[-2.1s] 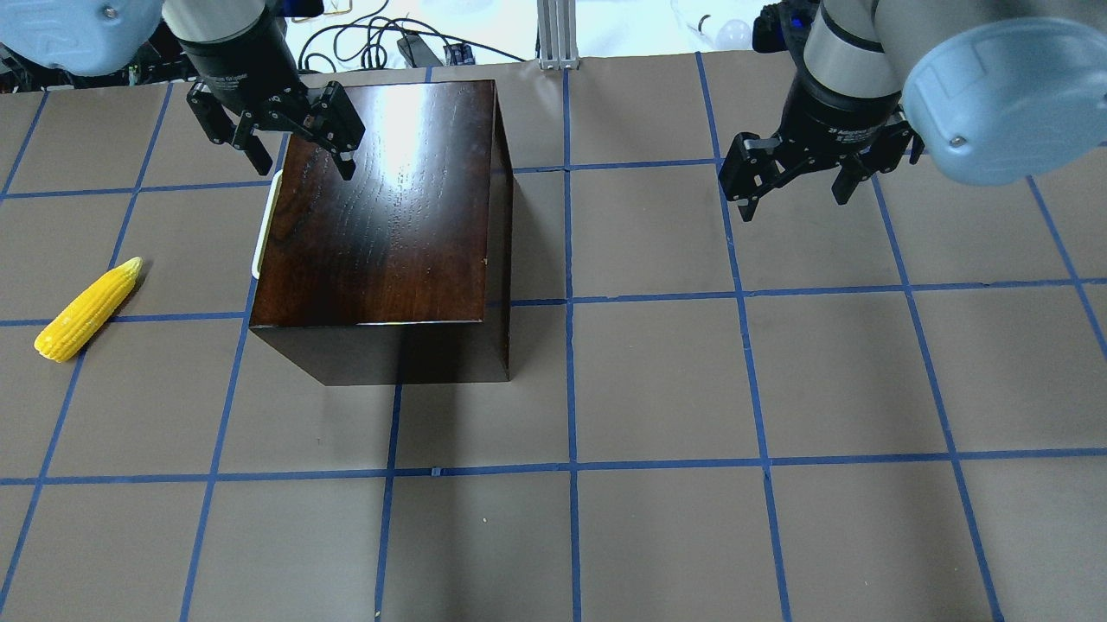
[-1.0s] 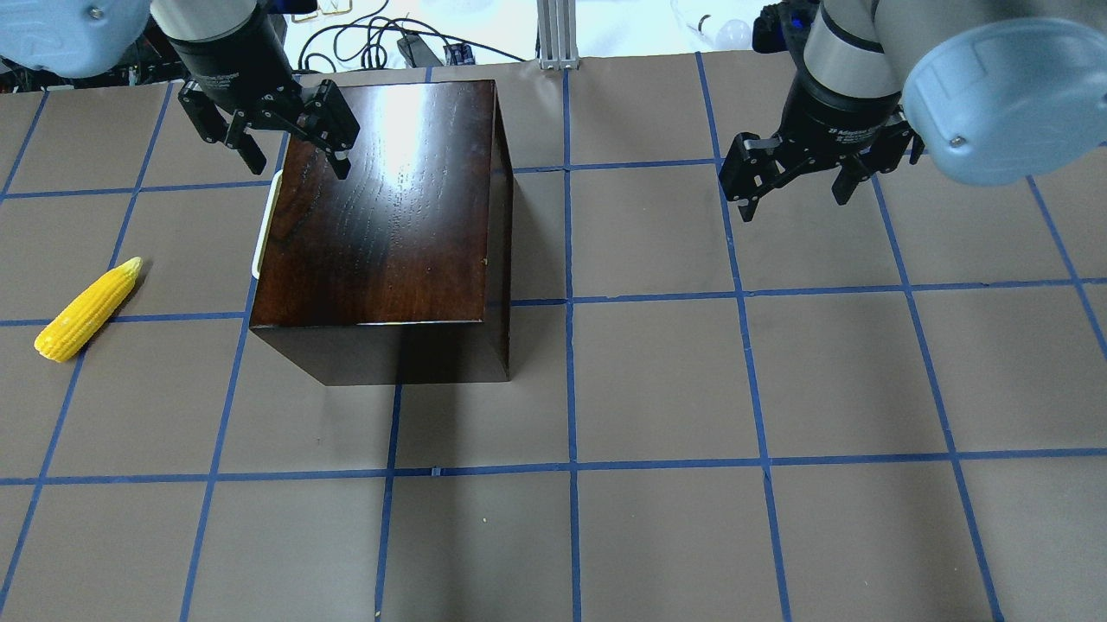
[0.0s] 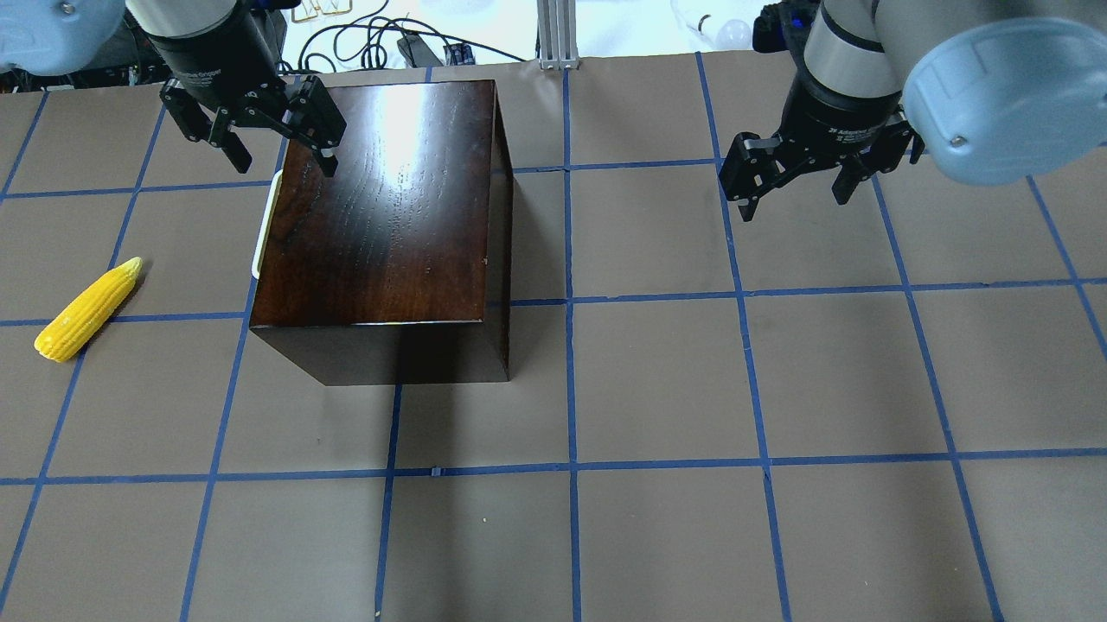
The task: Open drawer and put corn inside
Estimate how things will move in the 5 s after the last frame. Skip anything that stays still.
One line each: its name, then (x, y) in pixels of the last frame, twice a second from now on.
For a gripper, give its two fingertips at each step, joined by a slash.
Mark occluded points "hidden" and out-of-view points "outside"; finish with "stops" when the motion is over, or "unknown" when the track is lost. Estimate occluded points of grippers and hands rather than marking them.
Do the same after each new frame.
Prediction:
robot's left gripper: (252, 169)/(331, 172) (242, 167)/(322, 171) (190, 160)/(270, 161) (123, 174)/(195, 176) (144, 186)/(207, 189) (167, 209)/(220, 208) (201, 219)/(247, 214) (224, 217)/(267, 208) (235, 221)/(277, 211) (241, 225)/(281, 215) (242, 227)/(283, 217)

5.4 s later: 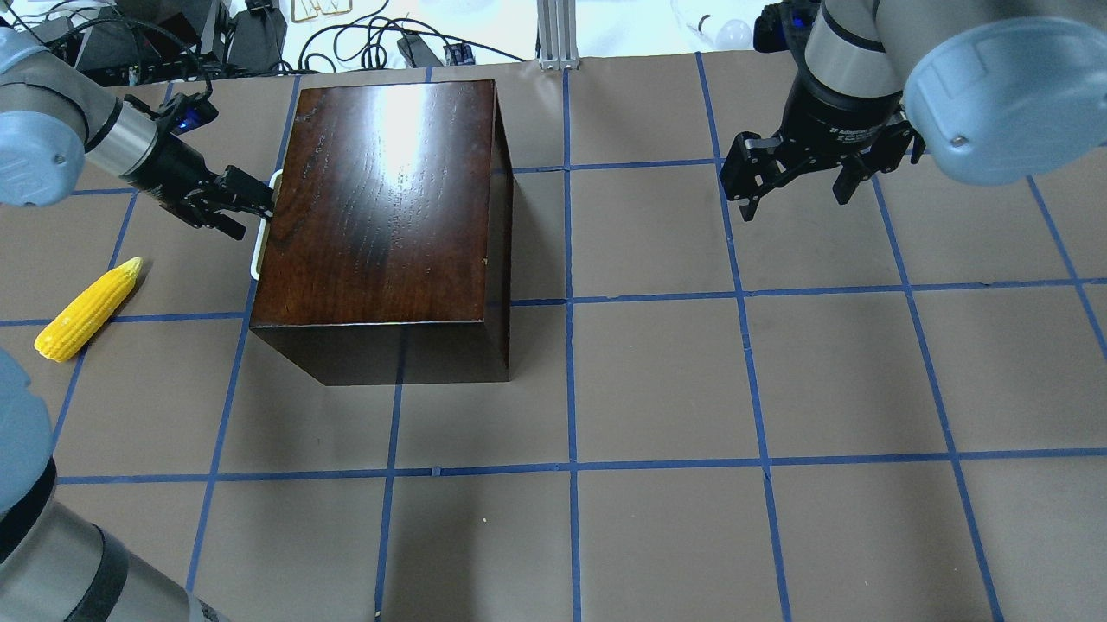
wooden drawer with white handle: (381, 226) (376, 226) (372, 226) (365, 226) (361, 226) (355, 228) (348, 228) (337, 228) (325, 229) (313, 230) (303, 230)
robot's left gripper: (246, 234)/(287, 224) (243, 228)/(284, 219) (237, 226)/(278, 217) (230, 222)/(271, 216) (224, 223)/(266, 218) (217, 221)/(259, 217) (211, 221)/(253, 217) (199, 223)/(241, 219) (185, 220)/(226, 218) (174, 221)/(215, 220) (162, 222)/(203, 221)

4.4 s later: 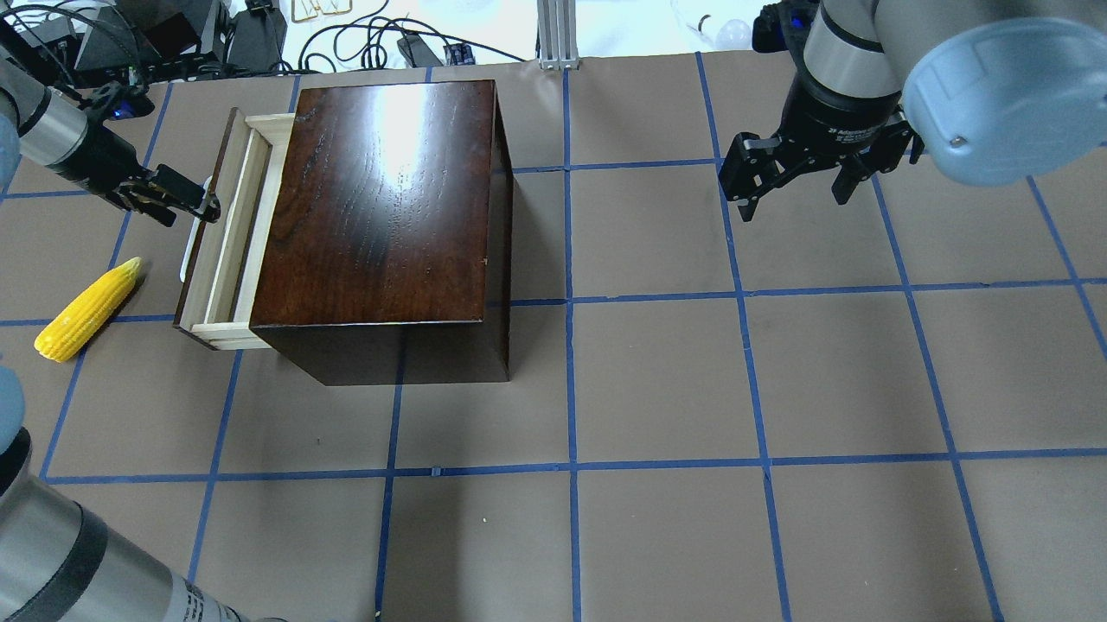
wooden drawer with white handle: (315, 230) (303, 230) (297, 230) (288, 231) stops
robot's left gripper: (176, 221)/(217, 220) (163, 222)/(204, 221) (156, 223)/(198, 222) (146, 226)/(188, 226) (138, 222)/(180, 223) (93, 191)/(140, 188) (19, 193)/(70, 196) (18, 233)/(55, 247) (66, 272)/(96, 292) (61, 288)/(88, 315) (55, 298)/(76, 328)

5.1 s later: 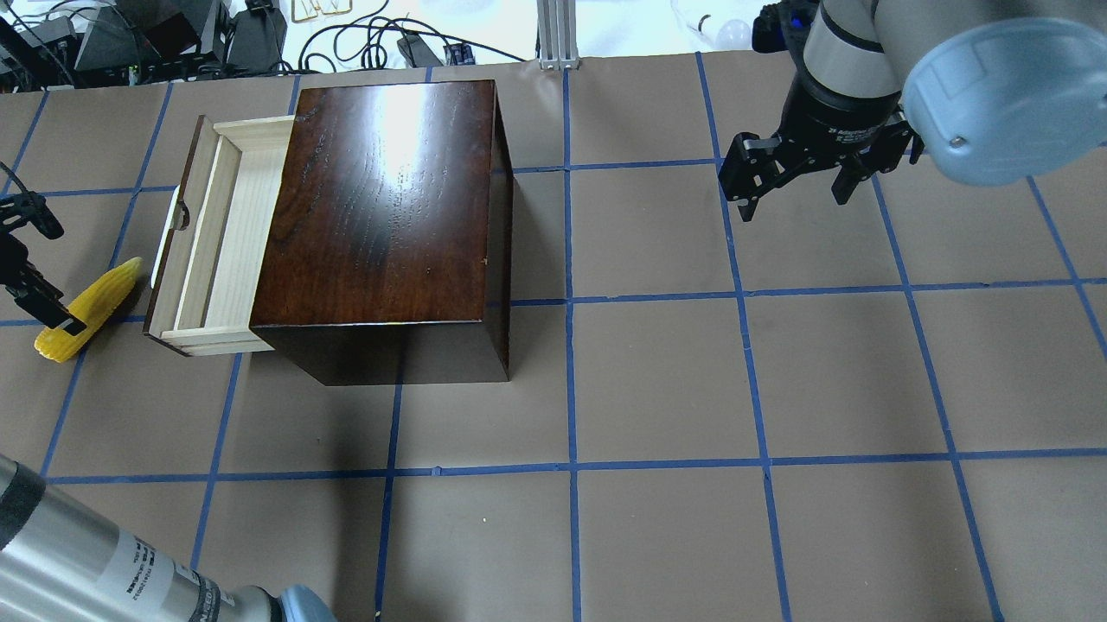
yellow corn cob: (88, 311) (77, 299) (67, 287) (56, 275) (37, 206) (70, 168) (137, 153) (197, 169) (243, 184) (259, 190) (270, 195)
robot's left gripper: (57, 300)/(79, 329) (67, 309)/(86, 334) (72, 316)/(82, 329) (43, 286)/(51, 294) (18, 218)/(30, 225) (55, 181)/(71, 185) (131, 166)/(149, 167) (190, 183)/(208, 182) (242, 202)/(259, 201) (256, 206)/(271, 207) (238, 199)/(288, 201)

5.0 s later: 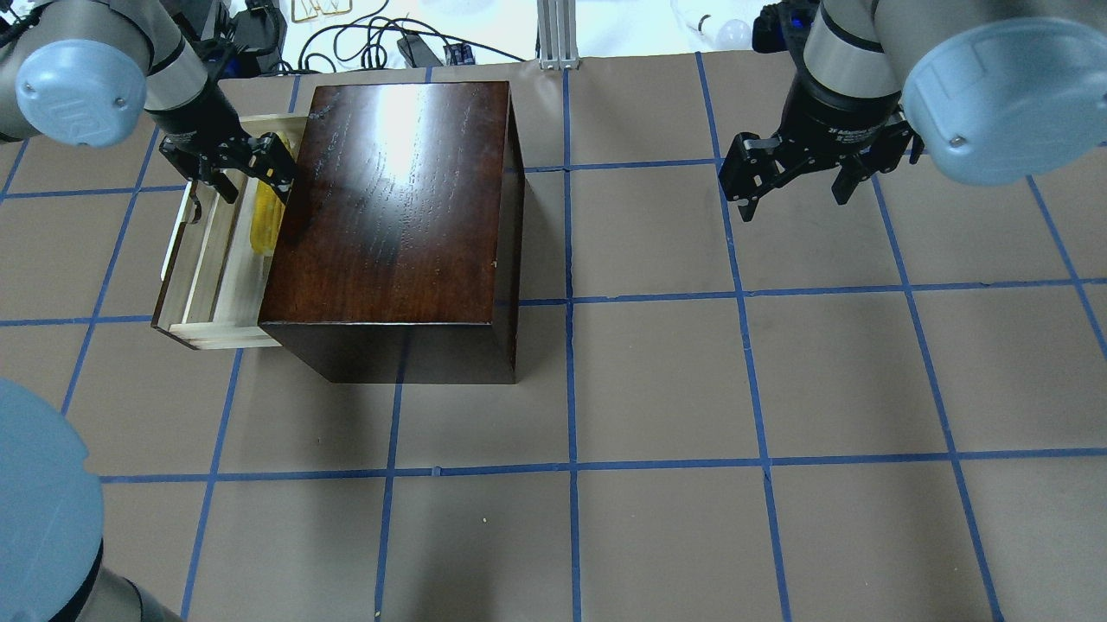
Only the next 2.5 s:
yellow corn cob: (270, 195) (255, 200) (240, 204) stops
robot's left gripper: (238, 199)/(288, 201) (206, 188)/(270, 189) (178, 160)/(251, 161) (253, 159)/(333, 155) (279, 179)/(362, 176) (278, 188)/(362, 184)

